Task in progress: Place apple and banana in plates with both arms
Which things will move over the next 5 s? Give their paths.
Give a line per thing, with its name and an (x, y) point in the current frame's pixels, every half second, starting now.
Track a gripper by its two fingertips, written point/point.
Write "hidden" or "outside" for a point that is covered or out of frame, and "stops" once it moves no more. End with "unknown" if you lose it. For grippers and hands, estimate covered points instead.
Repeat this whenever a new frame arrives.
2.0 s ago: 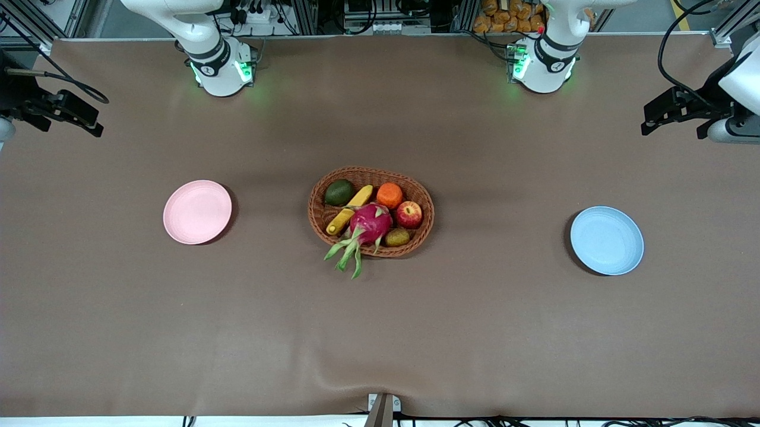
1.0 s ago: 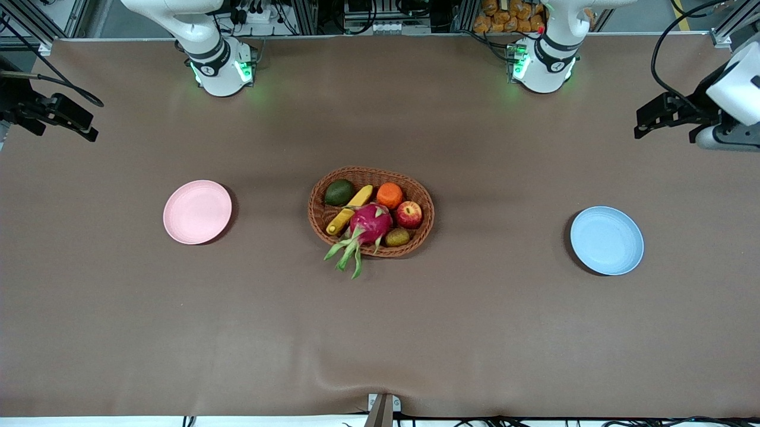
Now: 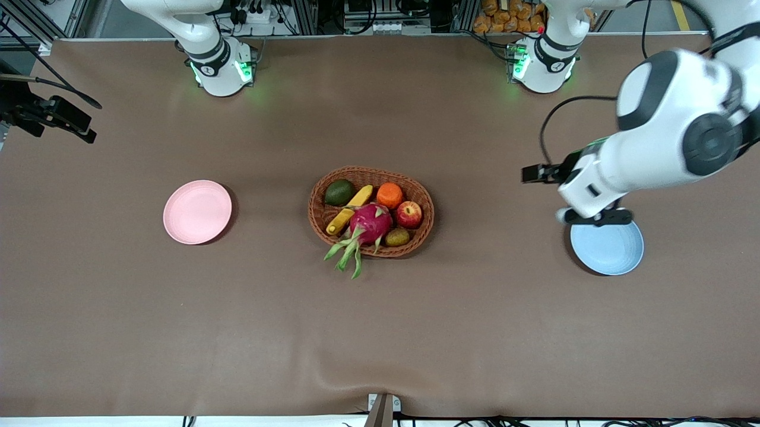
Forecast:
red apple: (408, 215) (408, 215) (408, 215) (408, 215) hidden hidden hidden hidden hidden hidden (614, 231)
robot's left gripper: (525, 179)/(565, 179) (455, 197)/(491, 193) (407, 211)/(440, 206) (400, 217)/(432, 212) (394, 215)/(425, 210) (393, 215)/(423, 210) (392, 214)/(421, 210) (397, 214)/(420, 210) (444, 210)/(470, 205) (513, 219)/(540, 219) (582, 224)/(608, 226)
robot's right gripper: (44, 133)/(92, 139) (44, 134)/(92, 140) (43, 134)/(92, 140) (43, 135)/(91, 141) (44, 136)/(93, 142) (54, 141)/(102, 146) (126, 179)/(169, 186) (212, 203)/(248, 216) (254, 211)/(287, 226) (276, 212)/(305, 230) (287, 212)/(315, 231)

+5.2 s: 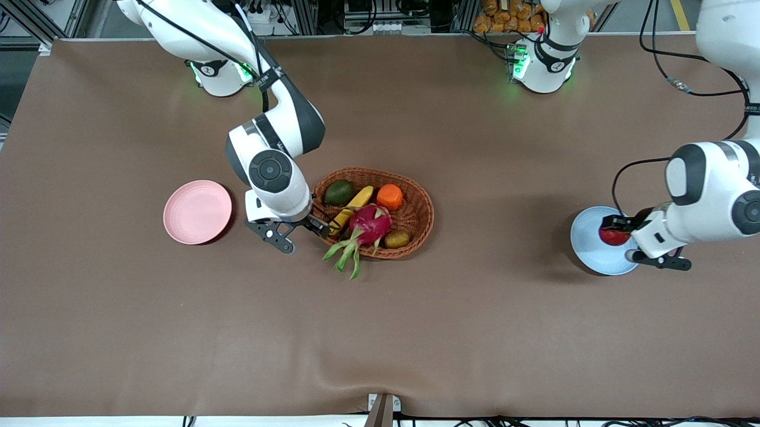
yellow banana: (349, 210) (349, 210) (349, 210) (349, 210) (349, 210) (350, 210) (350, 210) (350, 210) (350, 207) (346, 202) (292, 194)
robot's left gripper: (604, 227)/(628, 231) (606, 229)/(628, 233) (600, 232)/(622, 236) (600, 232)/(632, 238) (599, 218)/(637, 221) (593, 214)/(634, 216) (604, 198)/(649, 198) (606, 163)/(656, 161) (629, 158)/(680, 153) (632, 157)/(682, 153) (632, 152)/(681, 148)
robot's right gripper: (290, 213)/(318, 232) (297, 214)/(323, 234) (308, 216)/(333, 236) (309, 218)/(332, 235) (313, 221)/(331, 236) (317, 224)/(329, 234) (321, 223)/(332, 231) (324, 226)/(331, 230) (326, 227)/(330, 230) (320, 218)/(324, 221) (266, 217)/(272, 220)

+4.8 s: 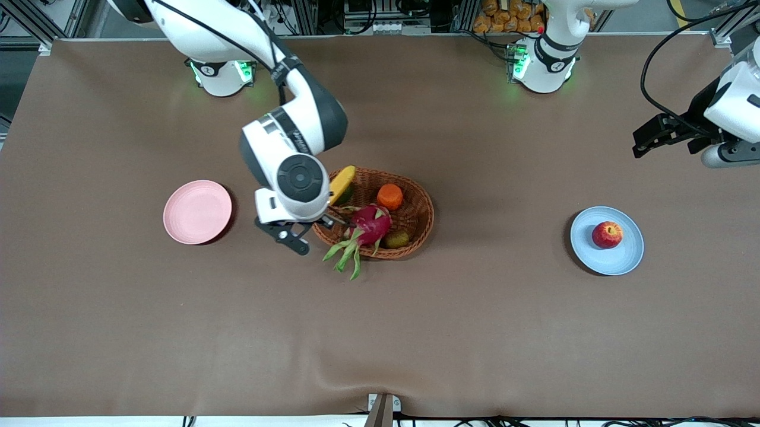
yellow banana: (334, 193) (239, 195) (194, 196) (197, 196) (203, 198) stops
robot's right gripper: (305, 213)/(310, 216) (214, 222)/(220, 224) (168, 226)/(174, 228) (174, 222)/(180, 224) (181, 222)/(186, 223) (179, 224)/(190, 227) (152, 220)/(187, 229) (126, 210)/(168, 219) (76, 160)/(127, 164) (62, 129)/(113, 129) (52, 131)/(103, 129)

